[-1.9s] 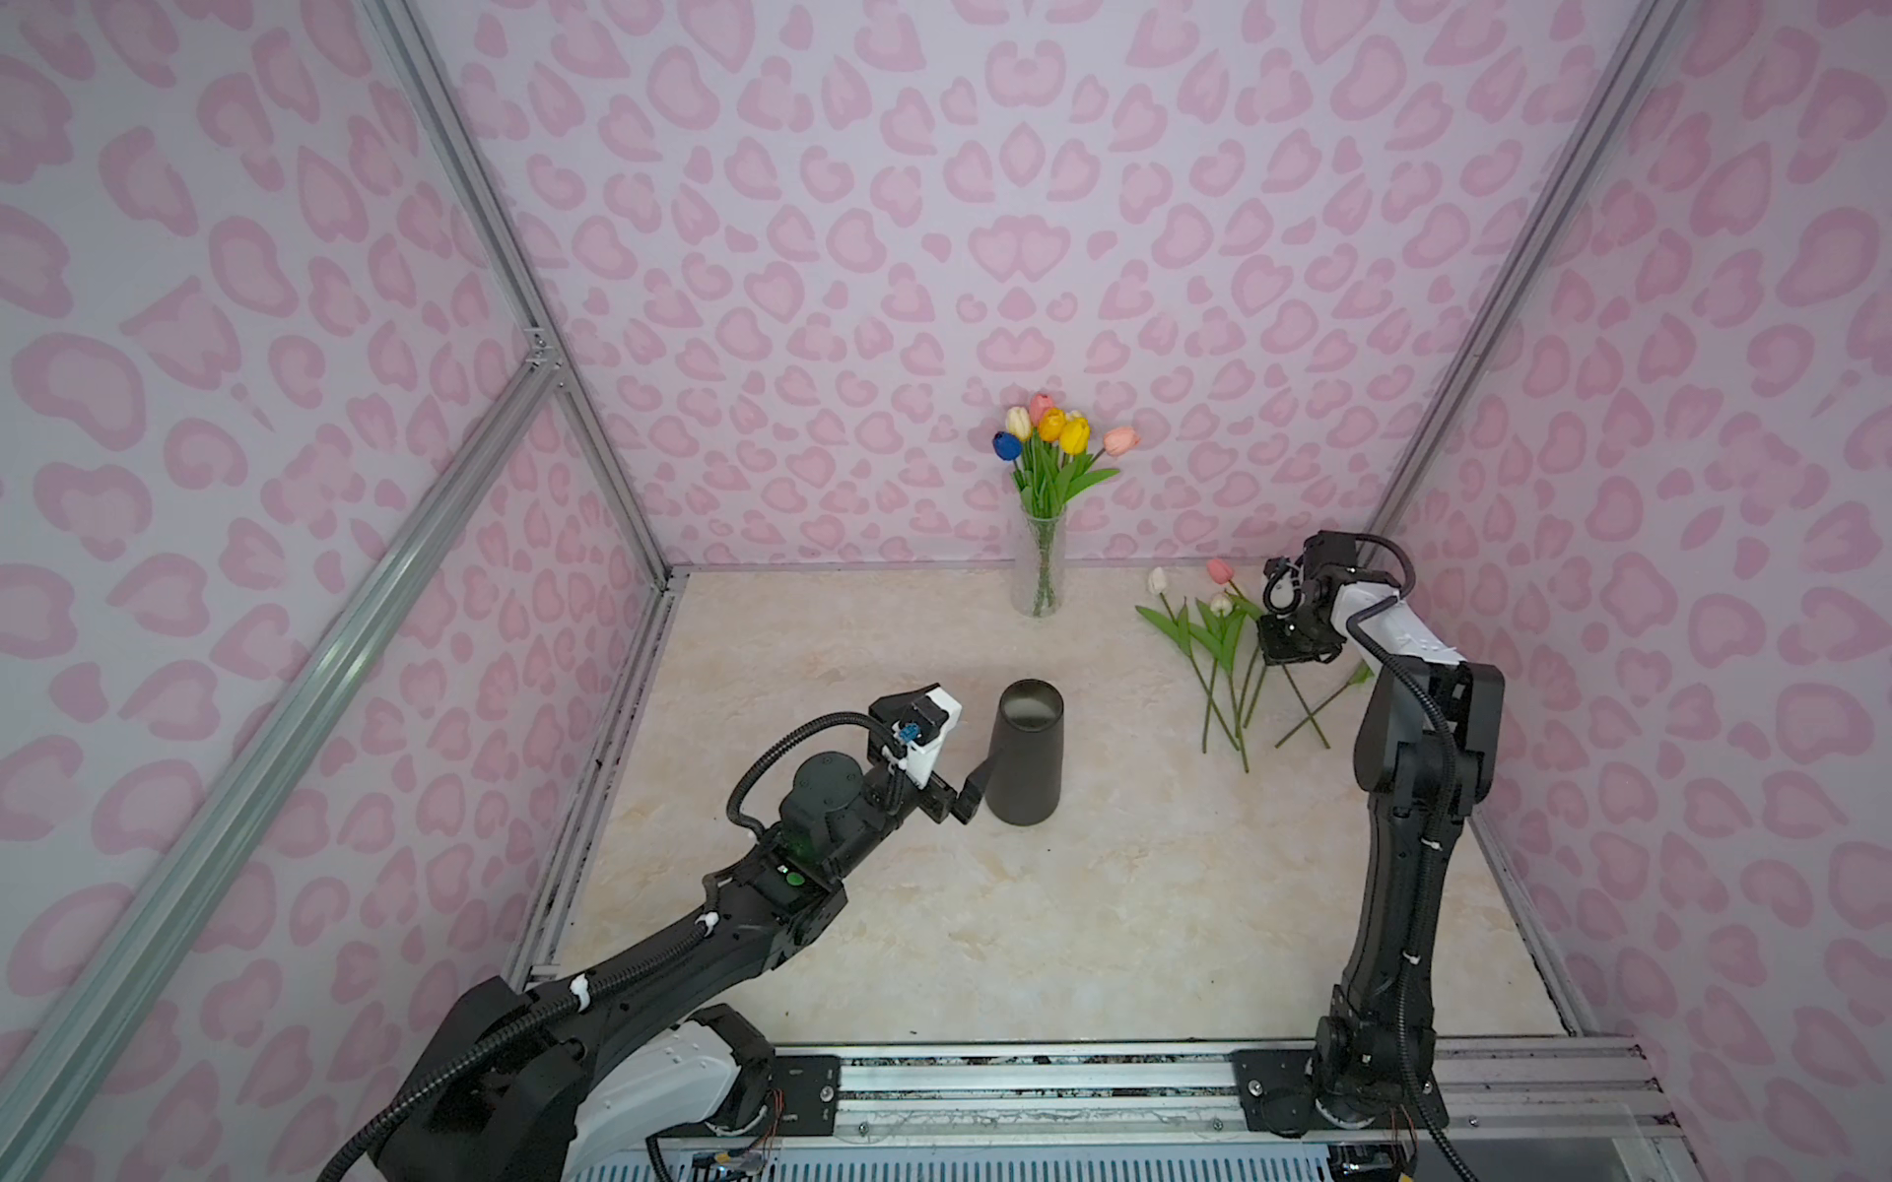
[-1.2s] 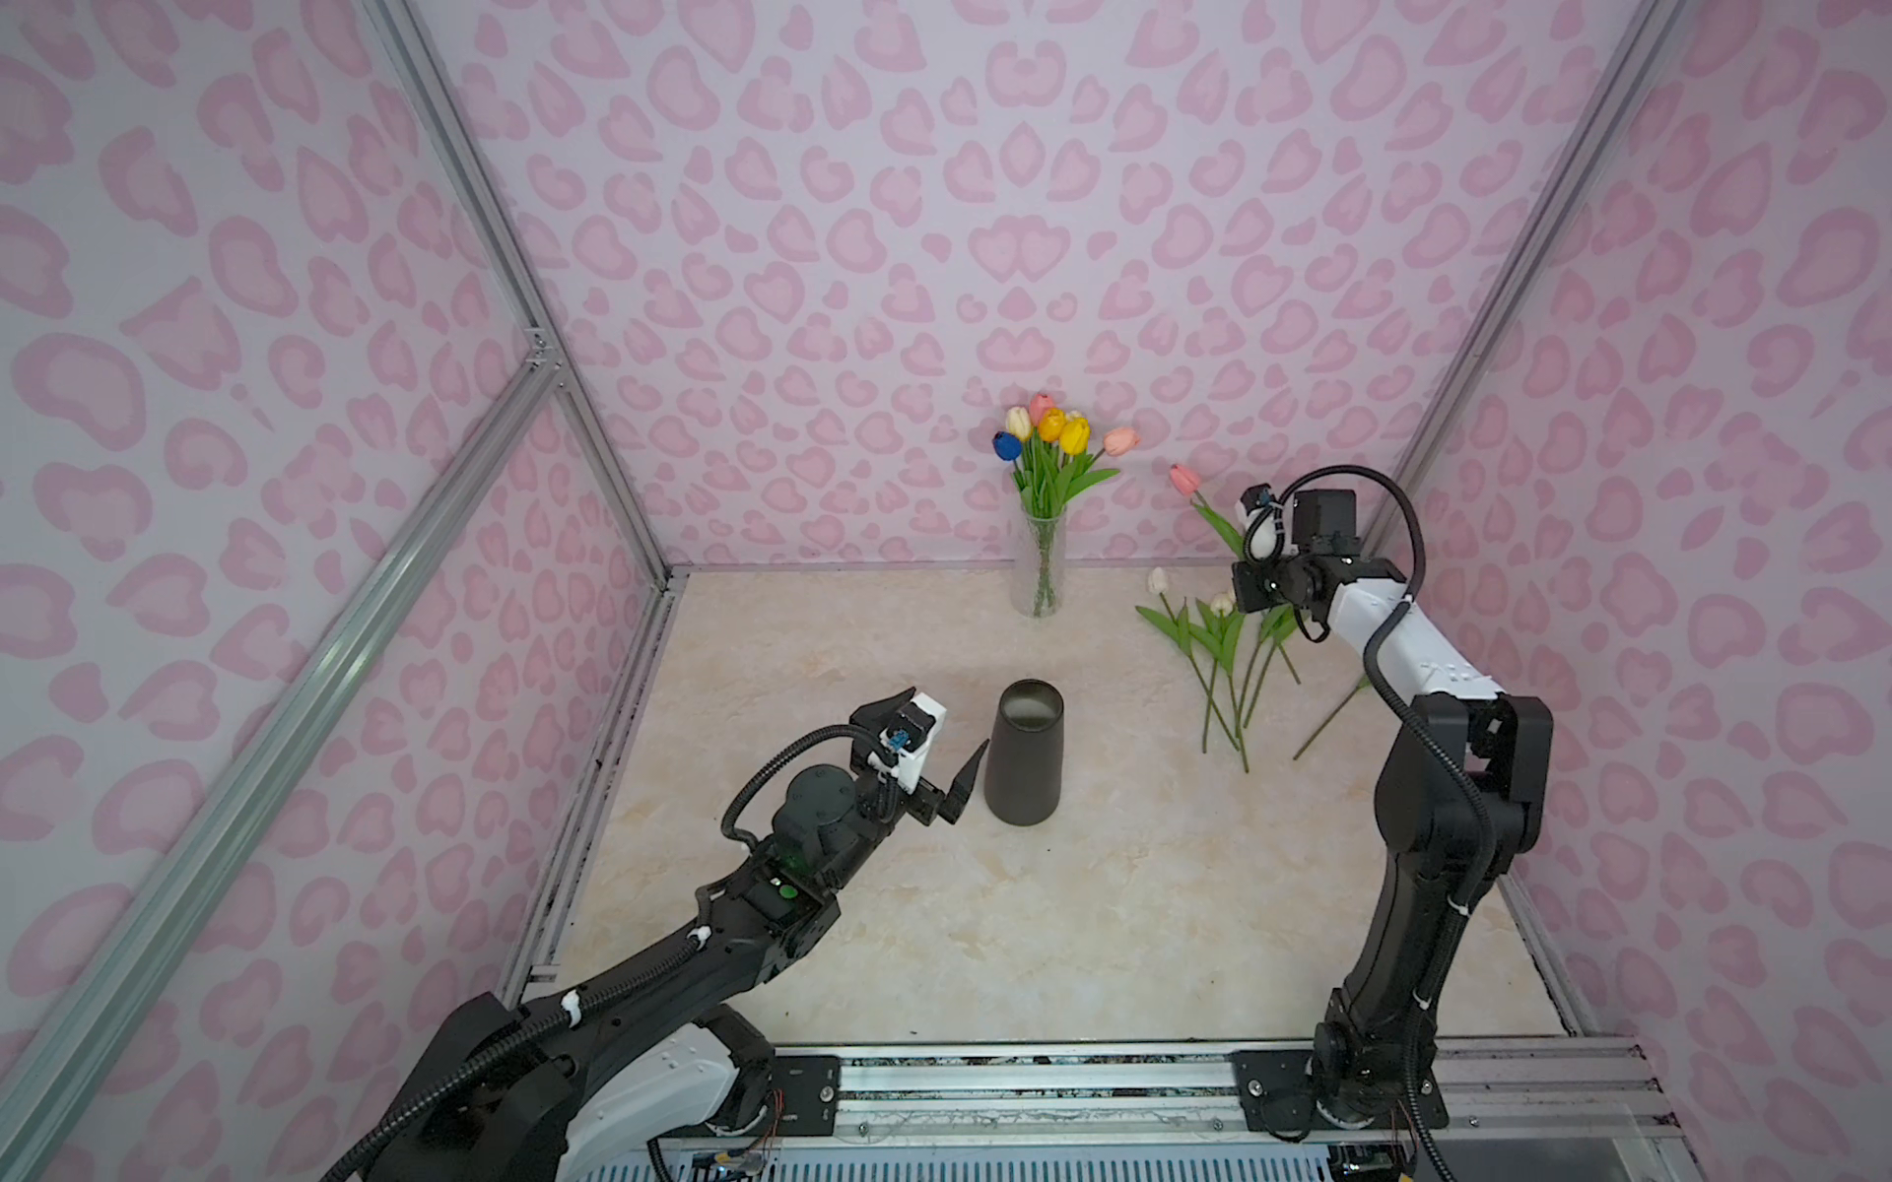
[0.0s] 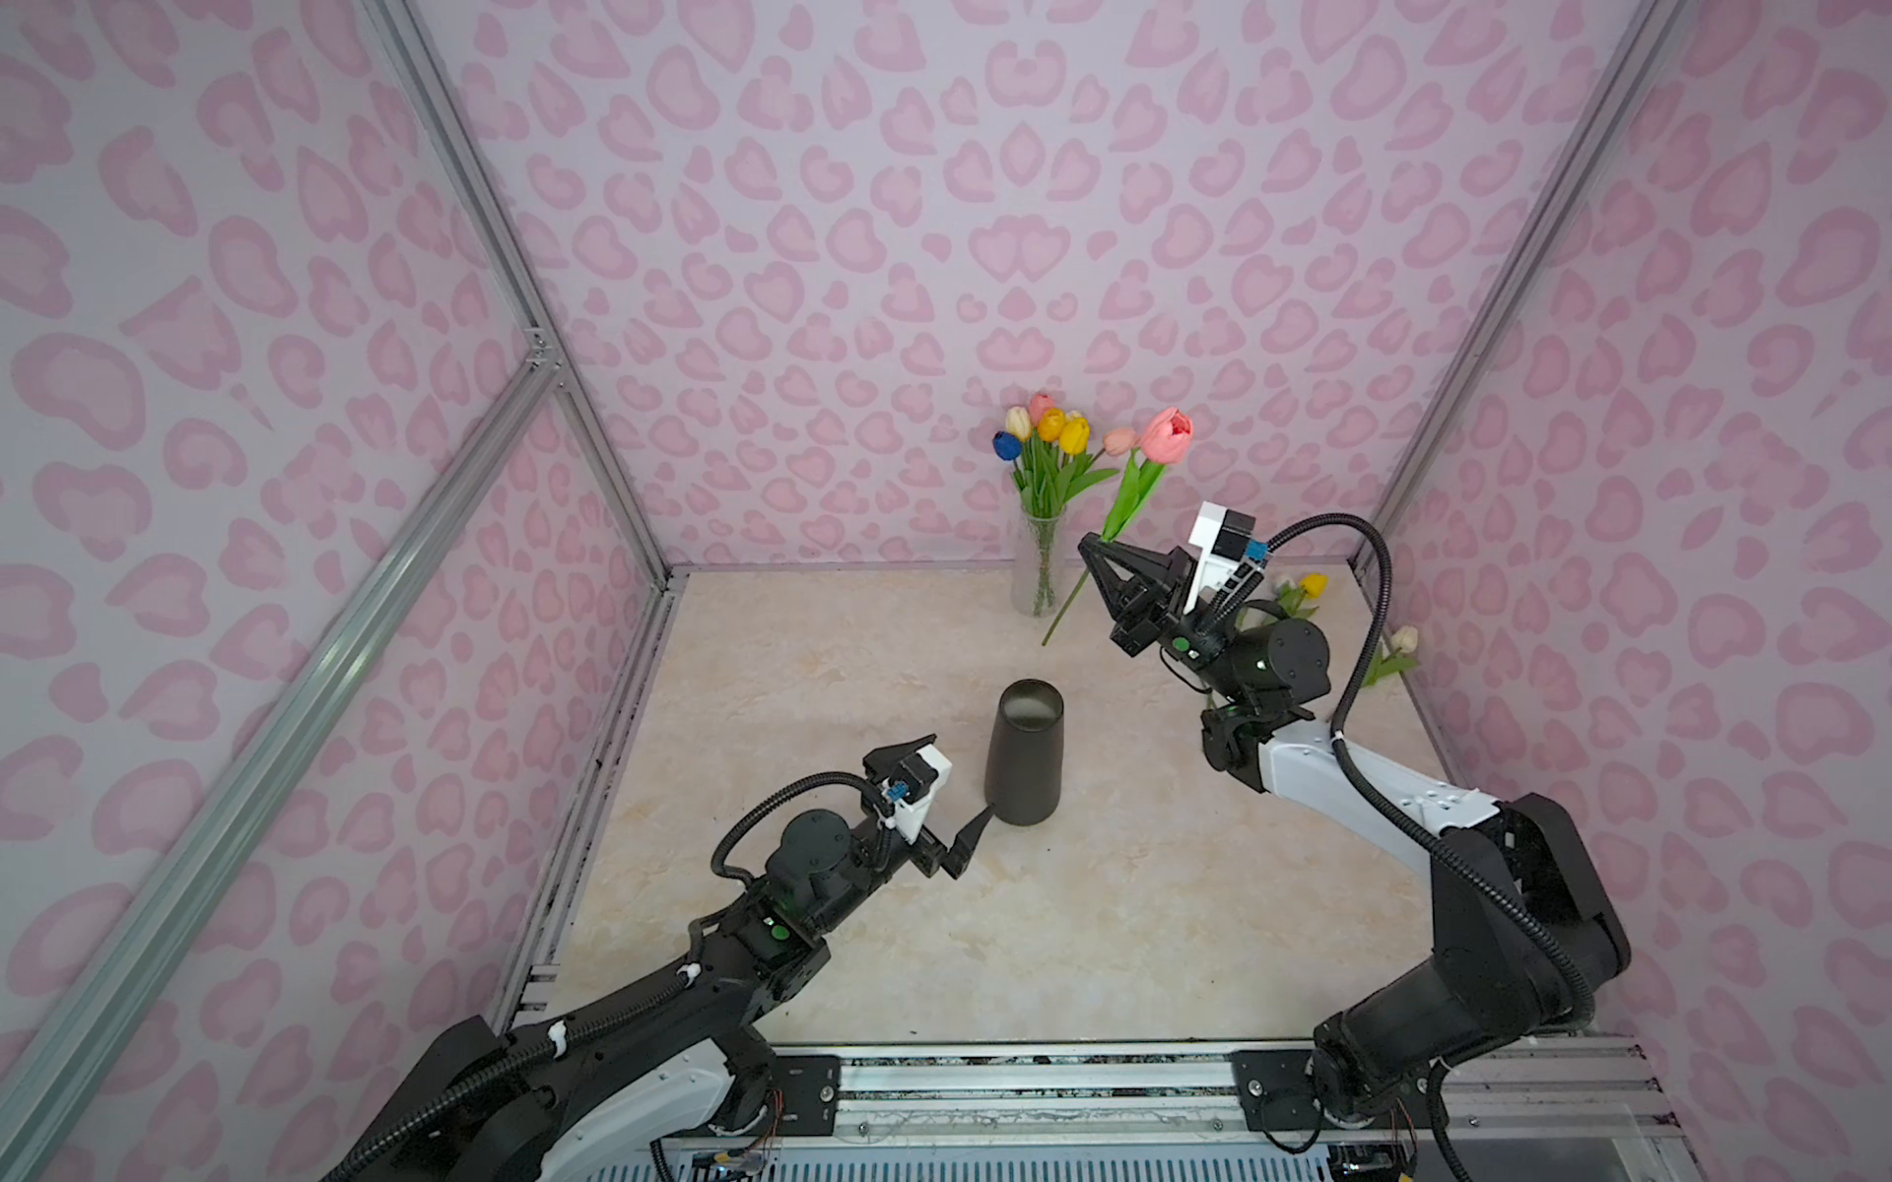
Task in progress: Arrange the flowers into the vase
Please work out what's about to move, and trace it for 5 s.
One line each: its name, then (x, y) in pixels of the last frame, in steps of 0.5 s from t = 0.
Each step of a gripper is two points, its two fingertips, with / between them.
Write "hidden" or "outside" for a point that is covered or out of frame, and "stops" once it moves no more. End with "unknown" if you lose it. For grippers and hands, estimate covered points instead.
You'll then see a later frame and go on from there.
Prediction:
pink tulip: (1120, 517) (1046, 550) (1040, 571) (1019, 608) (1010, 639) (1009, 665) stops
robot's right gripper: (1086, 540)/(1087, 539) (1037, 585)/(1038, 584) (1024, 599)/(1024, 598) (1004, 640)/(1004, 639) (1001, 675)/(1006, 669) (1003, 683)/(1017, 666) (1015, 664)/(1042, 633) (1136, 571)/(1177, 561) (1278, 627)/(1350, 651) (1366, 681)/(1409, 703) (1340, 682)/(1382, 702)

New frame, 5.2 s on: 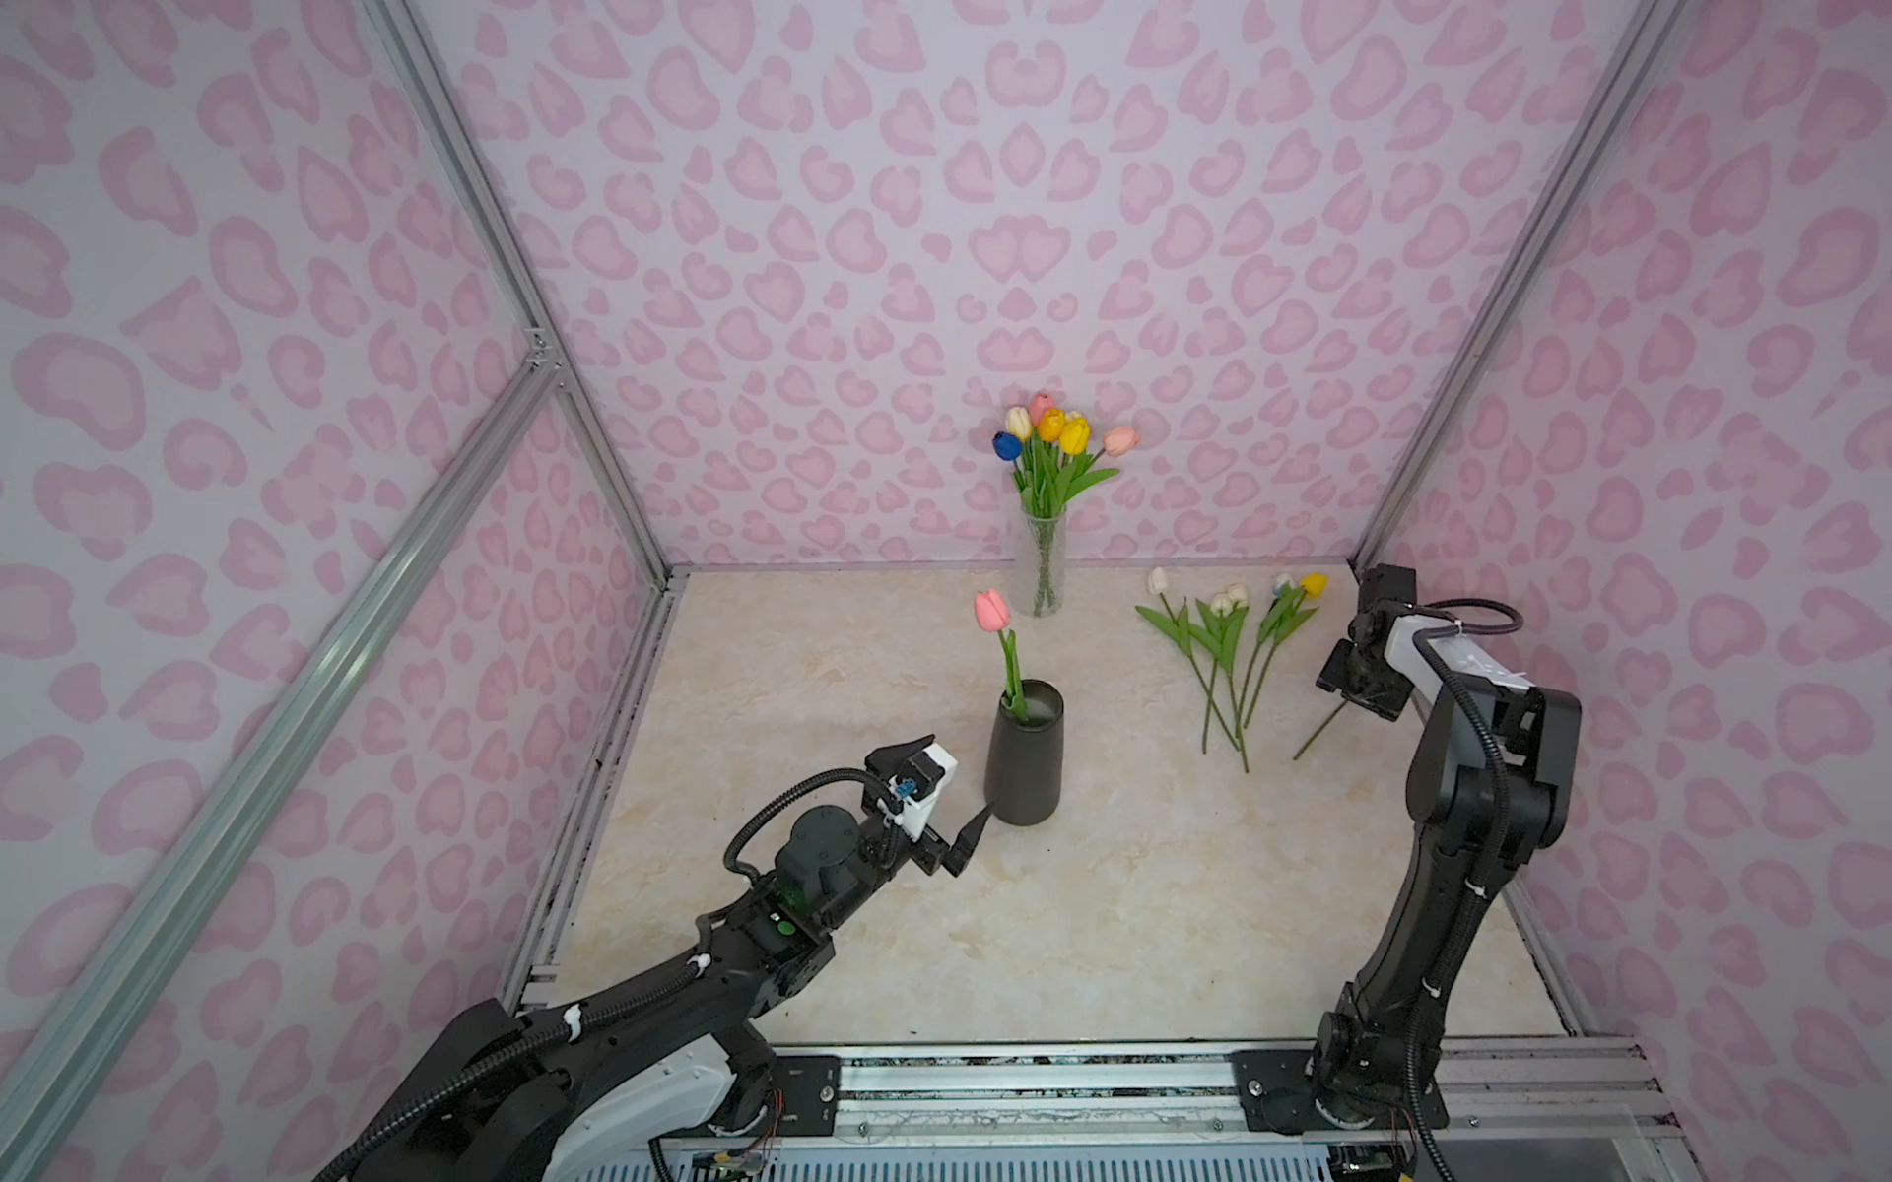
cream tulip: (1360, 686) (1355, 683) (1300, 683) (1300, 679) (1311, 629) (1273, 560) (1175, 518) (1076, 512) (1037, 563) (1026, 596) (1027, 642)
robot's right gripper: (1336, 689)/(1378, 708) (1333, 702)/(1345, 708) (1289, 704)/(1290, 704) (1295, 709)/(1296, 709) (1313, 671)/(1315, 671) (1242, 605)/(1243, 605) (1156, 591)/(1157, 591) (1057, 582)/(1058, 581) (1038, 627)/(1038, 626) (1030, 651)/(1031, 650) (1035, 674)/(1038, 672)

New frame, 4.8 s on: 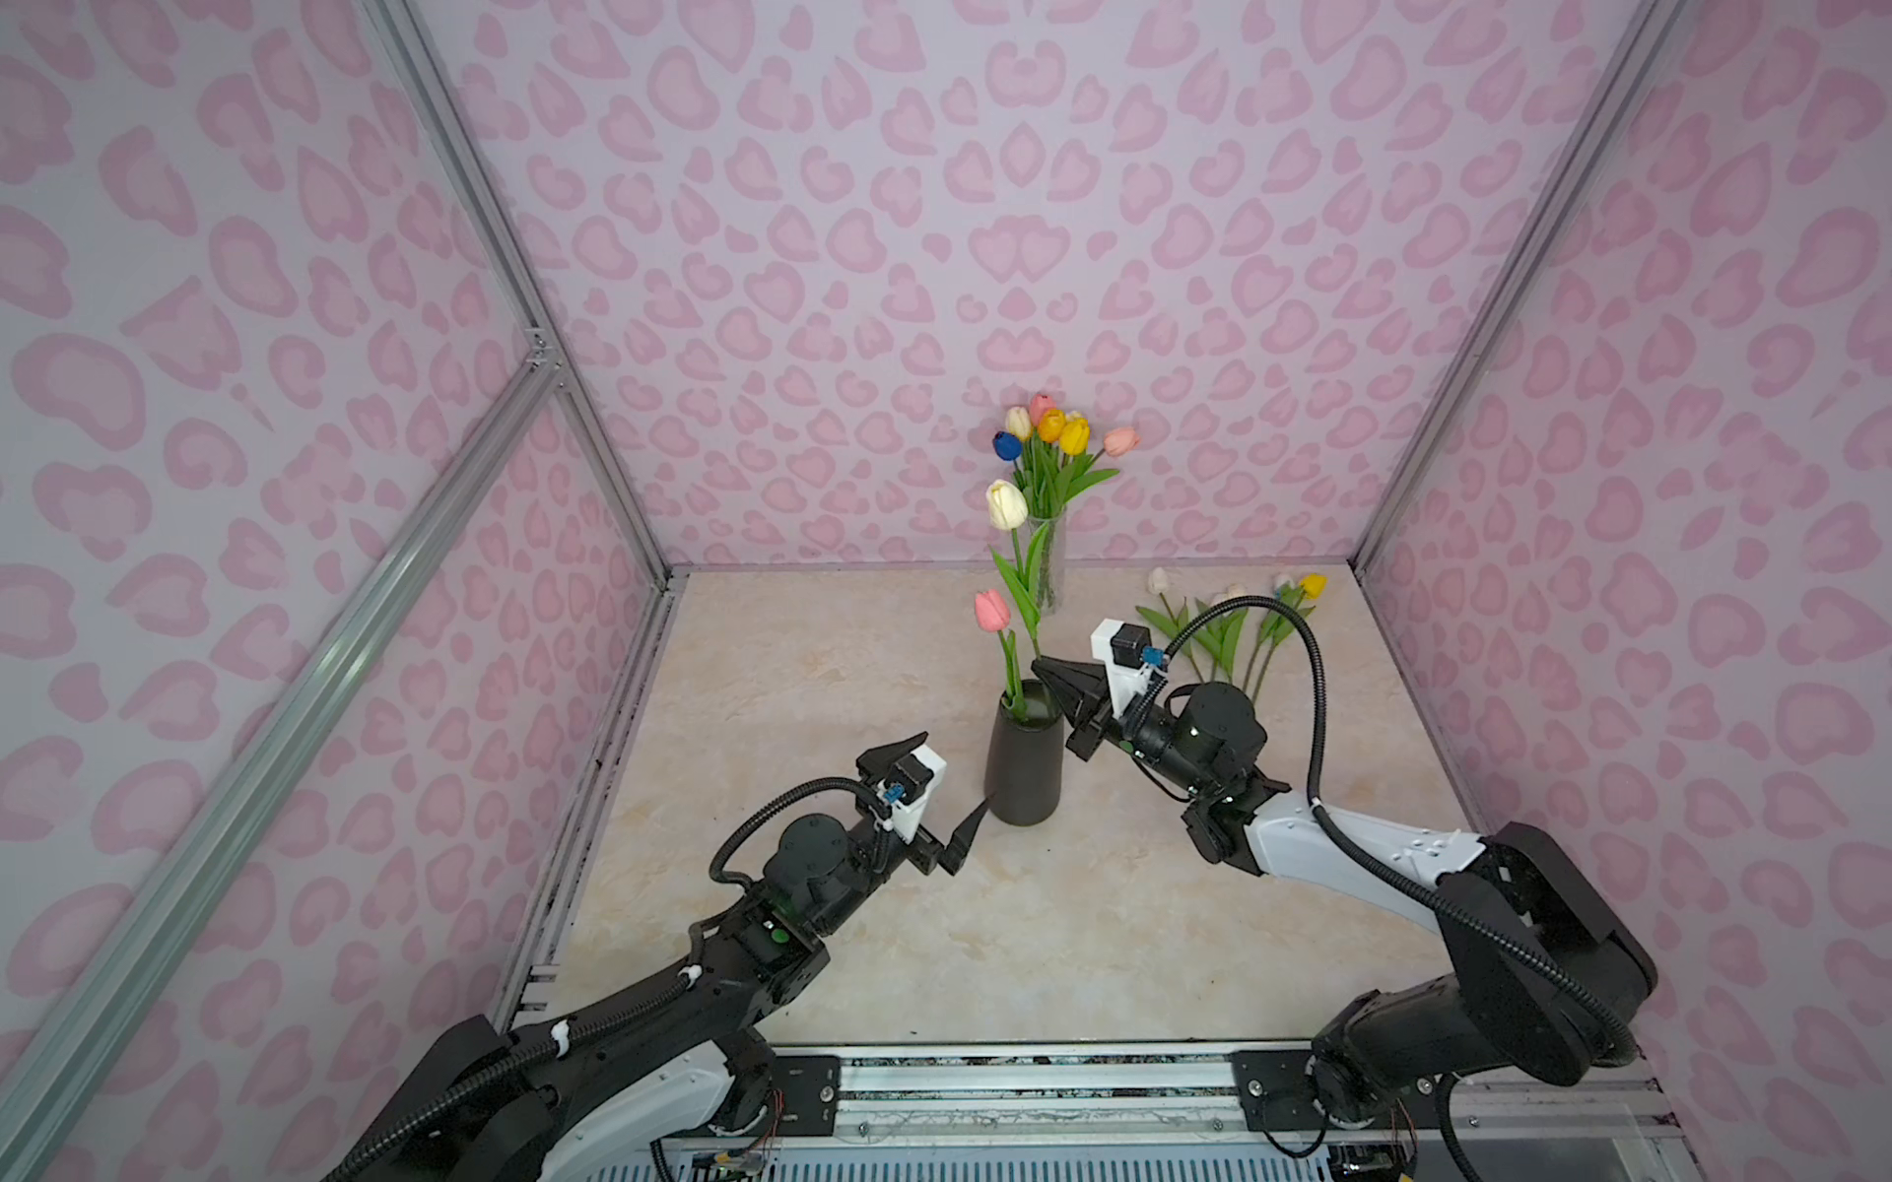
cream tulip: (1026, 609) (1029, 680) stops
white tulip: (1186, 647) (1186, 647) (1186, 647) (1186, 647) (1186, 647) (1186, 647) (1186, 647) (1184, 648) (1184, 647) (1190, 631) (1170, 567)
robot's right gripper: (1034, 663)/(1035, 662) (1037, 685)/(1045, 676) (1043, 681)/(1056, 668) (1094, 624)/(1118, 611) (1218, 611)/(1244, 617) (1244, 630)/(1266, 636) (1182, 668)/(1203, 668) (1182, 678)/(1198, 676) (1185, 677)/(1186, 676) (1199, 668)/(1200, 668) (1163, 622)/(1164, 621)

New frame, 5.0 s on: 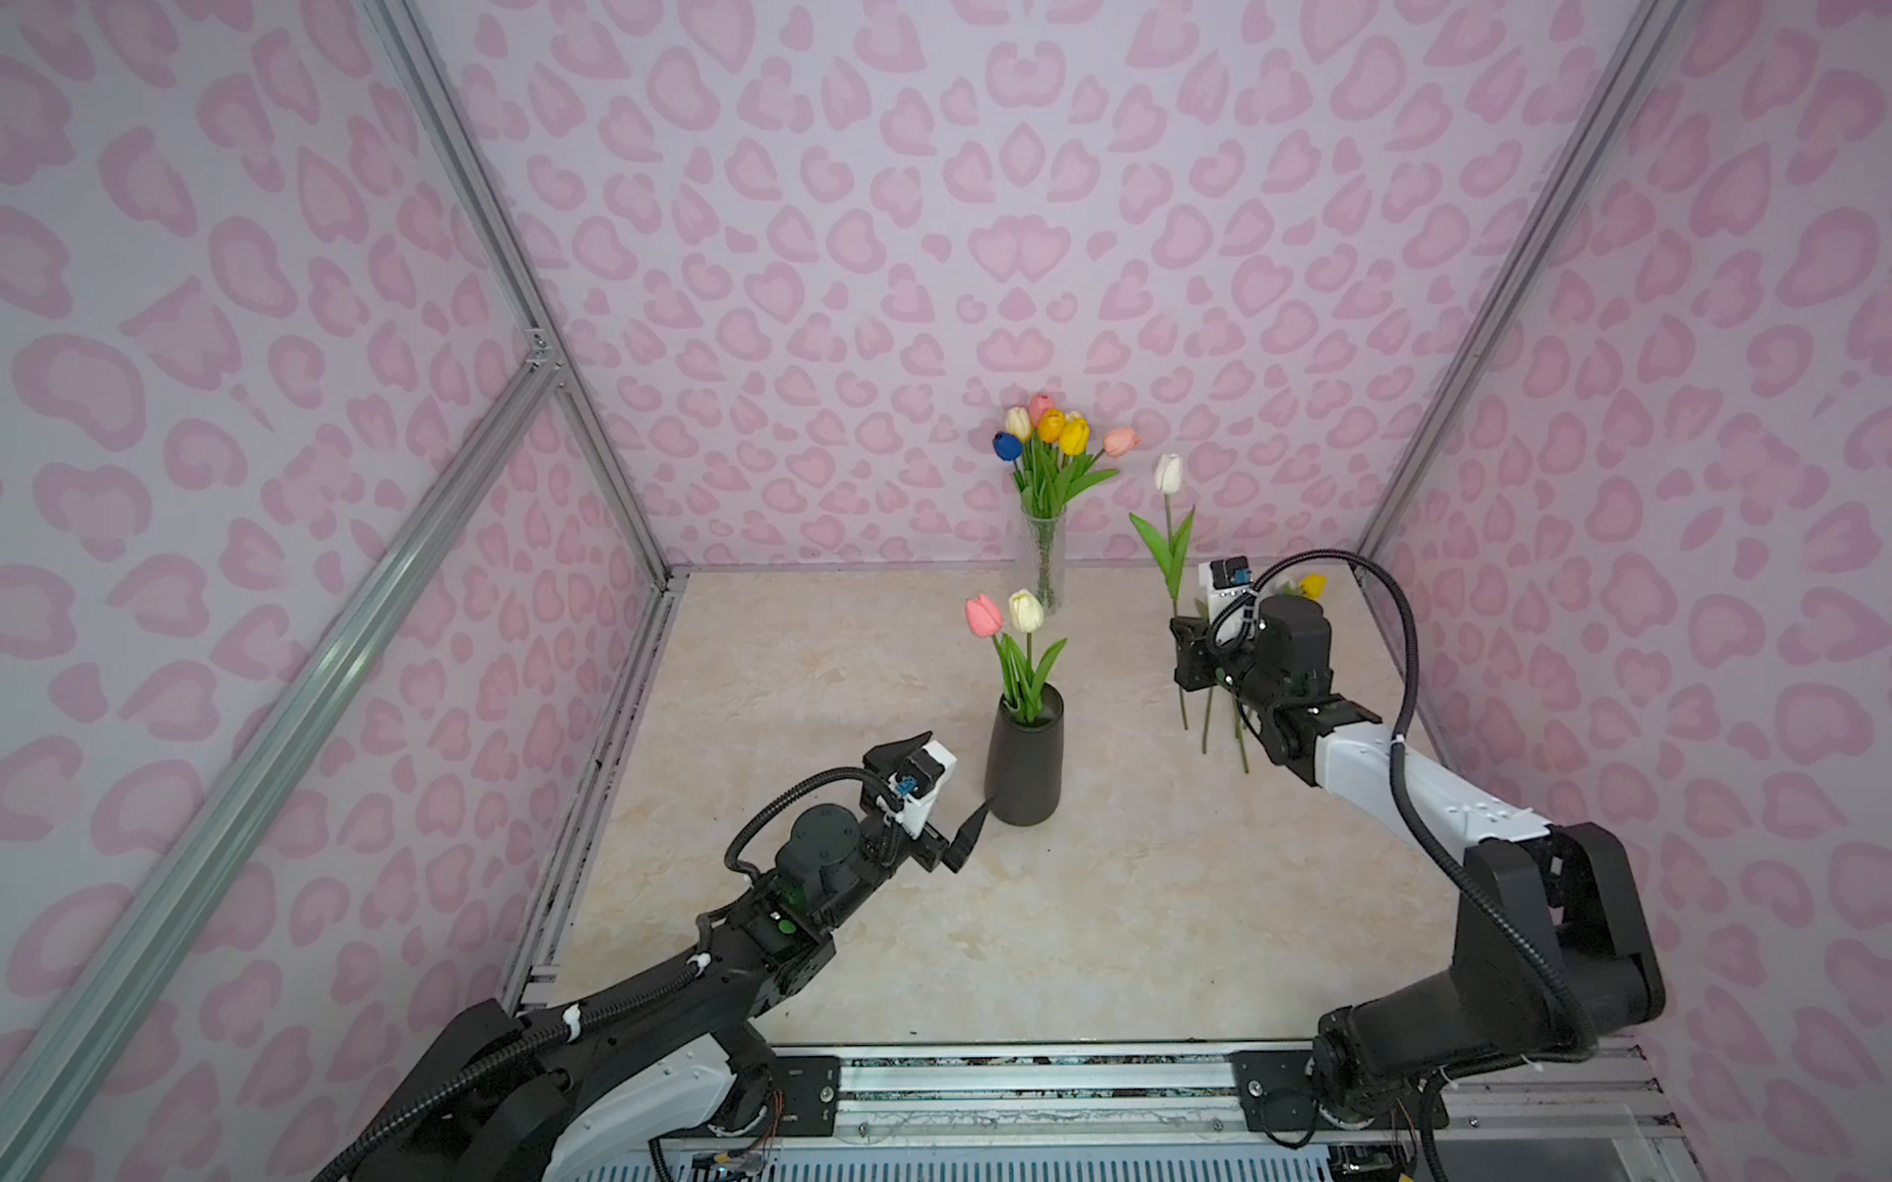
white tulip: (1171, 570) (1165, 523) (1121, 543) (1113, 547) (1088, 561) (1052, 597) (1033, 655) (1031, 695) (1032, 701) (1032, 706) (1017, 712)
robot's right gripper: (1171, 623)/(1172, 622) (1151, 585)/(1152, 585) (1103, 598)/(1104, 597) (1083, 604)/(1084, 603) (1068, 616)/(1069, 615) (1044, 643)/(1045, 642) (1044, 661)/(1051, 654) (1047, 663)/(1057, 653) (1064, 657)/(1083, 643) (1116, 582)/(1149, 571) (1219, 591)/(1253, 598)

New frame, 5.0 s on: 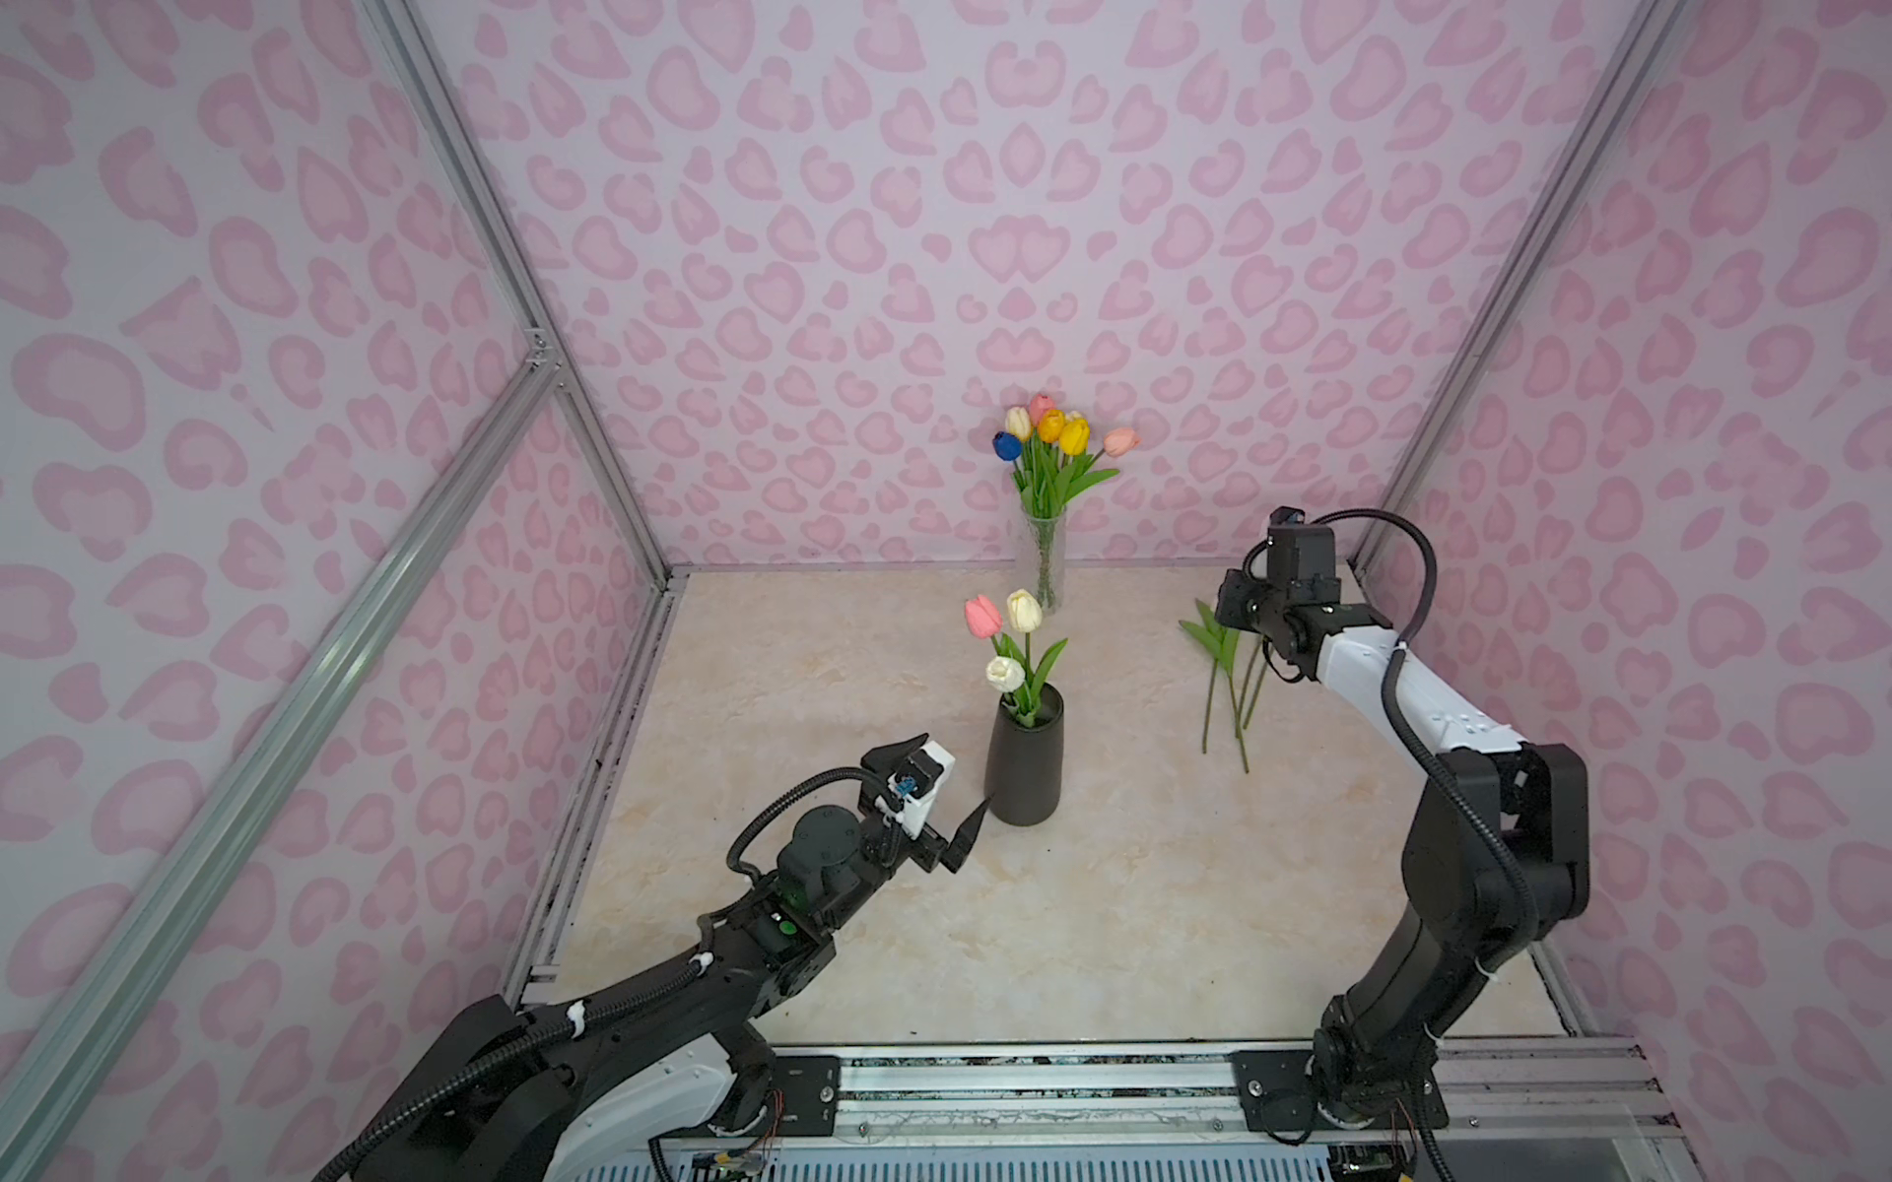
cream tulip: (1224, 668) (1224, 668) (1224, 668) (1224, 667) (1221, 658) (1219, 627) (1201, 588) (1126, 552) (1107, 547) (1084, 552) (1058, 581)
robot's right gripper: (1219, 591)/(1253, 598) (1217, 668)/(1234, 670) (1220, 680)/(1234, 682) (1222, 690)/(1227, 691) (1224, 679)/(1225, 679) (1220, 655)/(1222, 655) (1203, 624)/(1204, 624) (1122, 601)/(1123, 601) (1096, 598)/(1097, 597) (1070, 605)/(1071, 604) (1049, 619)/(1050, 618)

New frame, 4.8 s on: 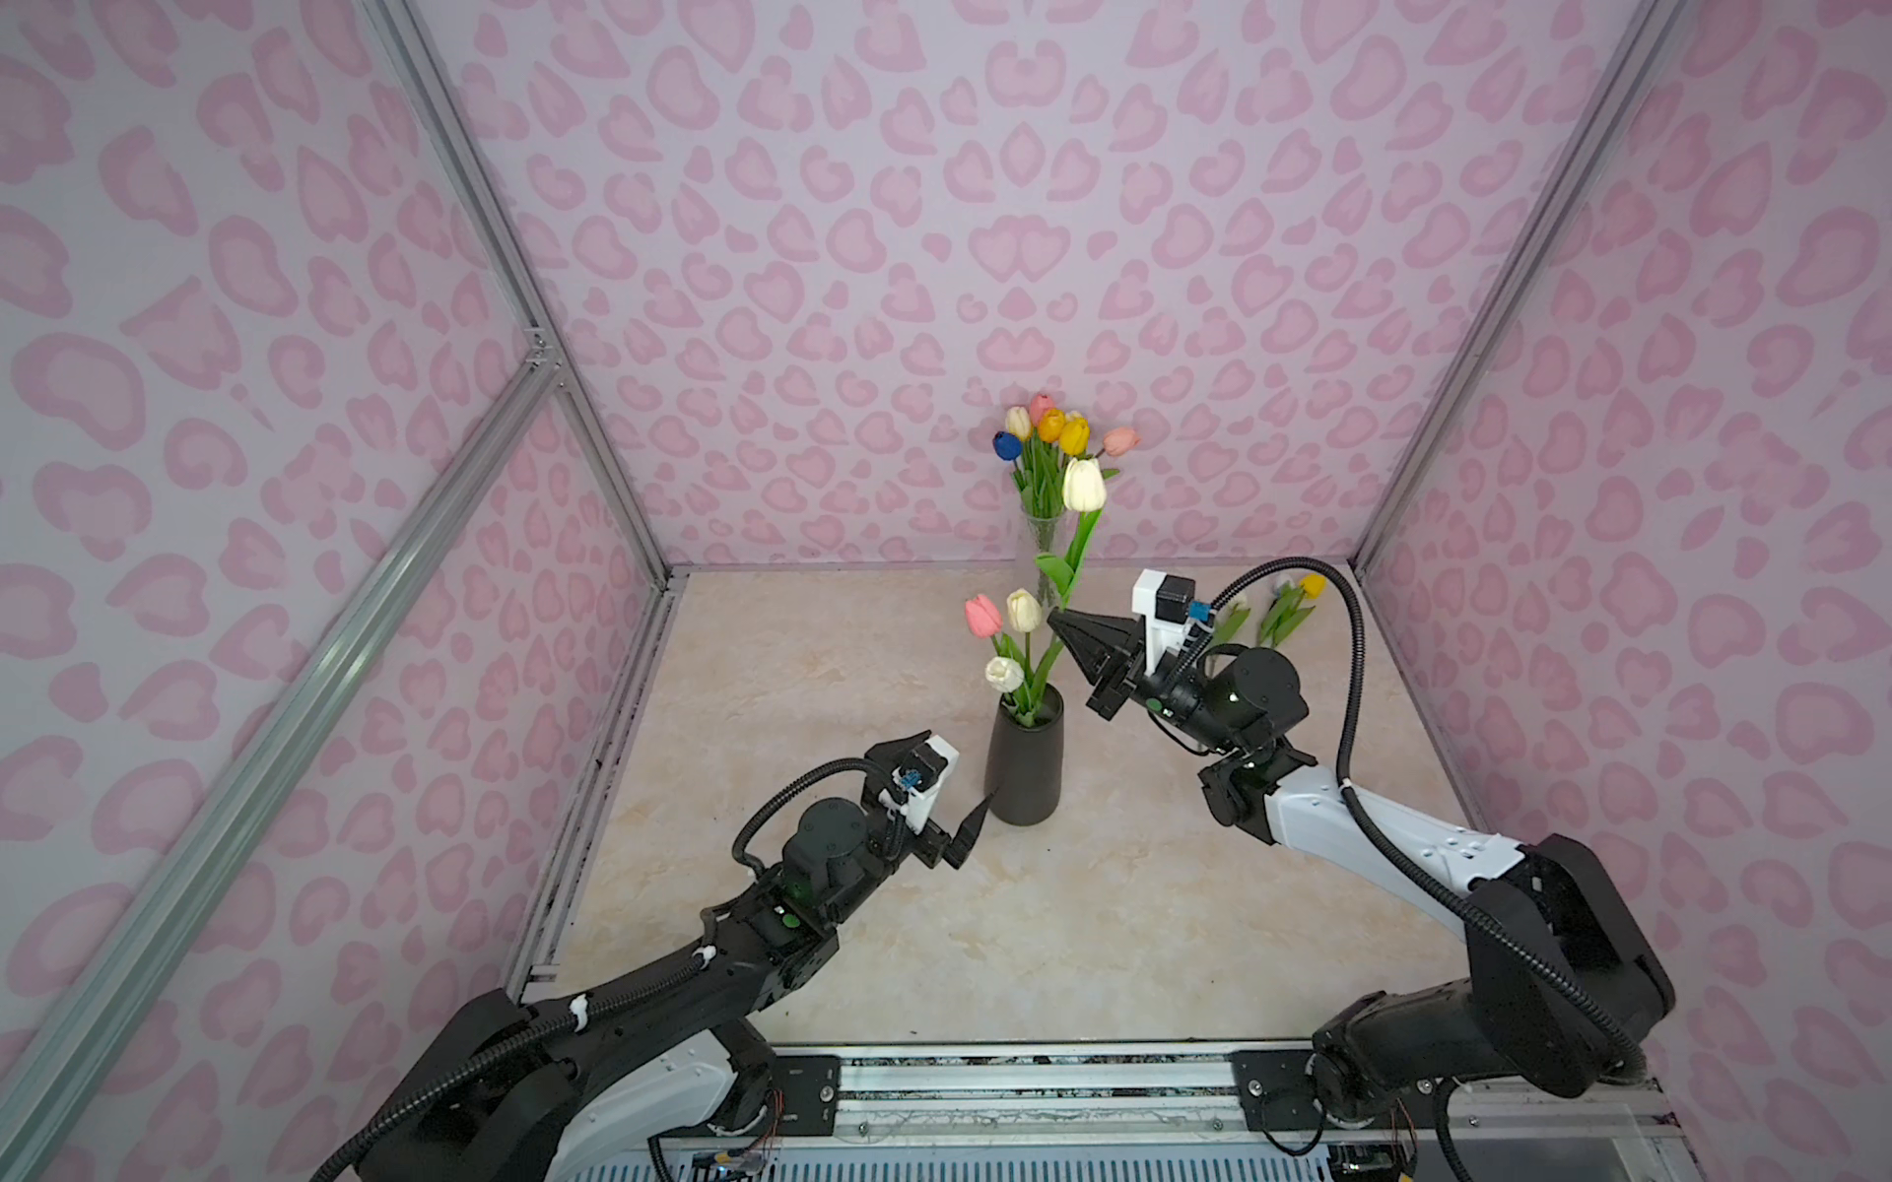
cream tulip: (1064, 564) (1049, 607) (1037, 651) (1036, 689) stops
robot's right gripper: (1052, 614)/(1053, 613) (1047, 637)/(1048, 636) (1048, 655)/(1057, 644) (1052, 646)/(1064, 634) (1088, 631)/(1108, 617) (1197, 574)/(1228, 569) (1283, 594)/(1308, 603) (1215, 666)/(1238, 672) (1195, 673)/(1218, 677) (1204, 671)/(1209, 672) (1197, 680)/(1198, 681)

